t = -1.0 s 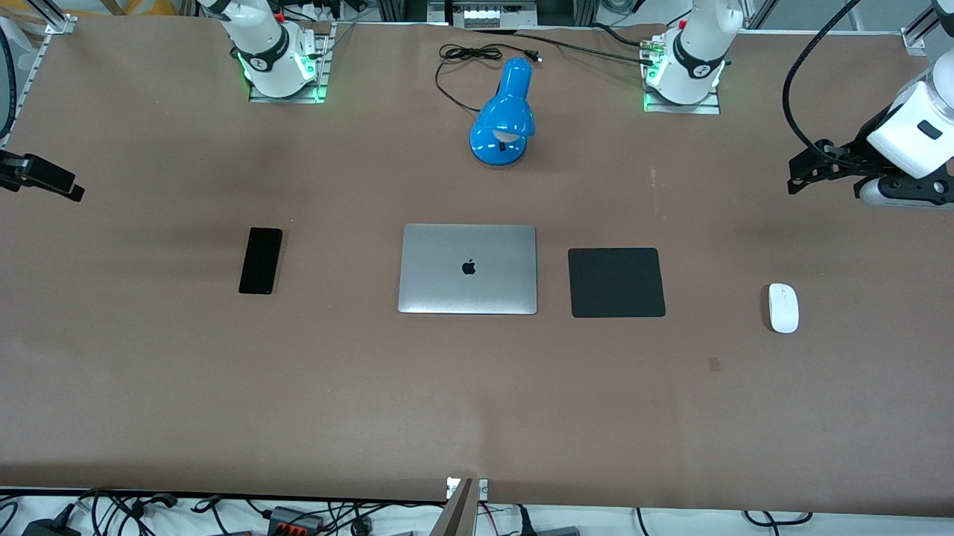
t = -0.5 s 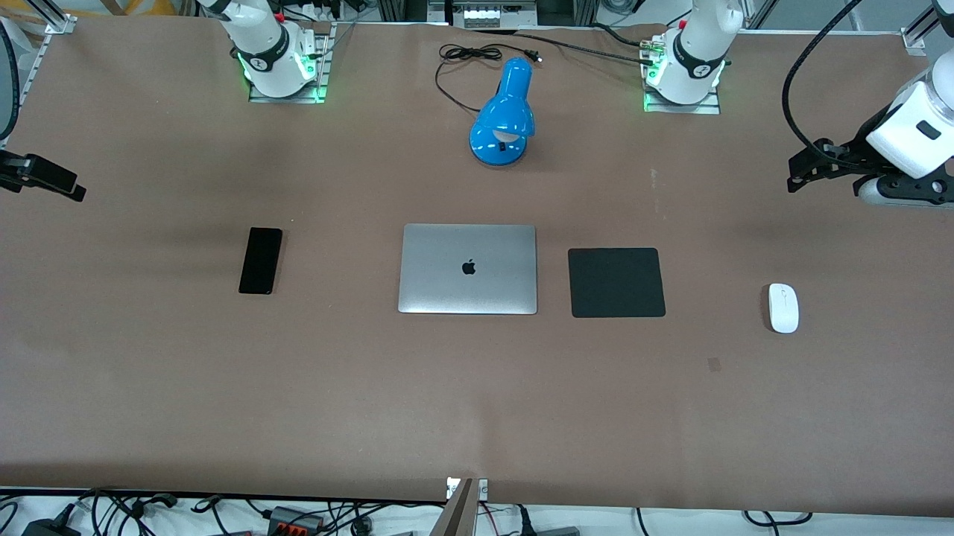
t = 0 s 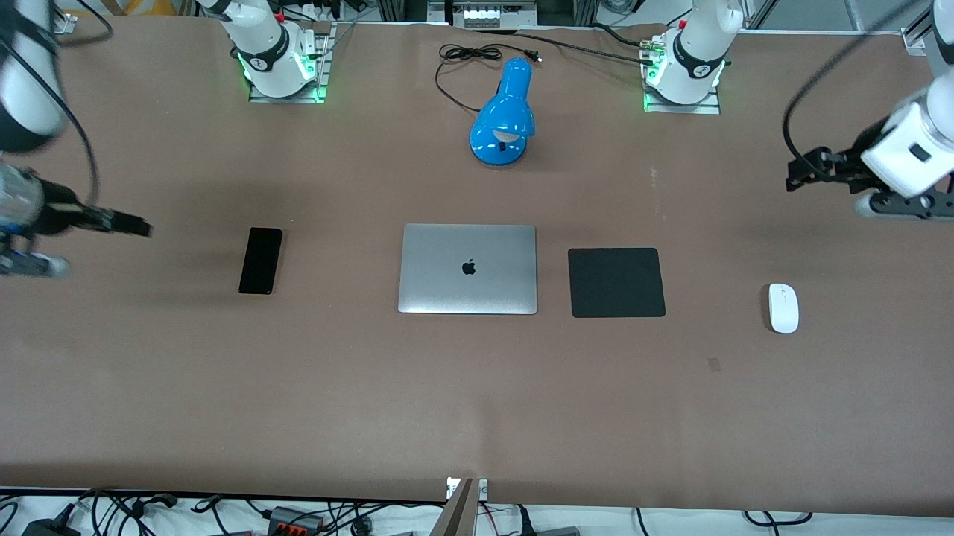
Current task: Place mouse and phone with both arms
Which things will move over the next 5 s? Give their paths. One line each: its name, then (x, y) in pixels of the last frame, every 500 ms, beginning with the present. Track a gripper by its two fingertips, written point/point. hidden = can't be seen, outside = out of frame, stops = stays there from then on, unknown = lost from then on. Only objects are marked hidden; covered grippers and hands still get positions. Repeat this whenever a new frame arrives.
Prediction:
white computer mouse: (783, 308) (783, 308) (783, 308) (783, 308) (783, 308) (786, 315) (776, 310) (666, 288) (626, 281) stops
robot's left gripper: (790, 187)/(848, 189) (807, 240)/(856, 239) (795, 299)/(840, 305) (770, 310)/(811, 316) (765, 314)/(797, 318) (772, 321)/(798, 325) (765, 318)/(793, 324) (650, 302)/(677, 301) (615, 292)/(640, 290) (610, 288)/(634, 285) (608, 287)/(635, 284)
robot's right gripper: (101, 225)/(149, 231) (178, 254)/(221, 261) (216, 255)/(254, 264) (228, 248)/(267, 253) (235, 246)/(273, 250) (233, 246)/(271, 251) (237, 248)/(274, 252) (239, 248)/(276, 252) (241, 249)/(278, 253) (245, 250)/(278, 253) (251, 255)/(282, 257)

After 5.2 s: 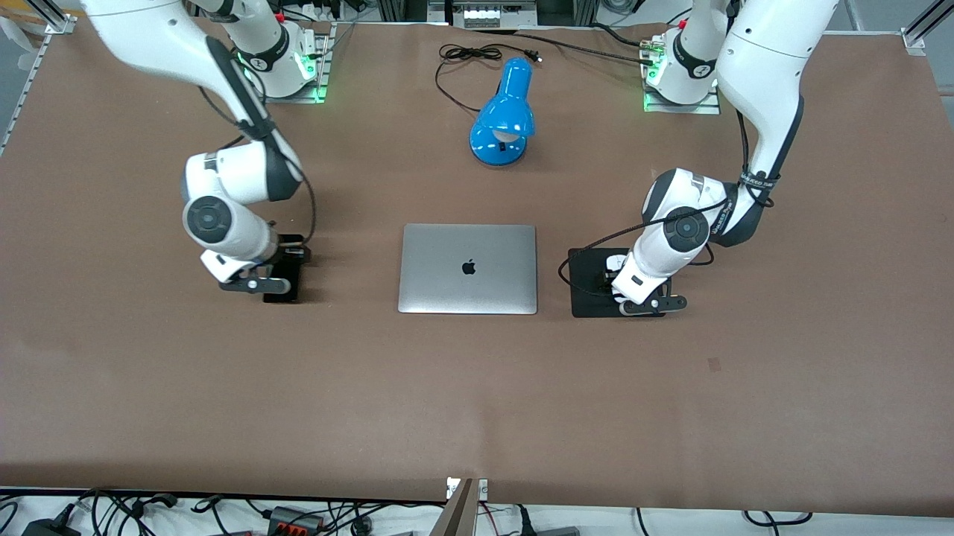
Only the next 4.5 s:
black smartphone: (283, 268) (326, 271) (349, 273) (364, 274) stops
robot's left gripper: (604, 287)/(640, 284) (610, 290)/(648, 286) (662, 266)/(708, 264) (751, 227)/(807, 227) (783, 192)/(845, 195) (814, 184)/(873, 184) stops
robot's right gripper: (268, 258)/(300, 259) (312, 260)/(344, 261) (343, 264)/(375, 265) (348, 262)/(380, 263) (328, 274)/(368, 277) (240, 280)/(285, 291) (124, 260)/(169, 279) (17, 197)/(69, 216) (29, 183)/(83, 196) (36, 187)/(97, 192)

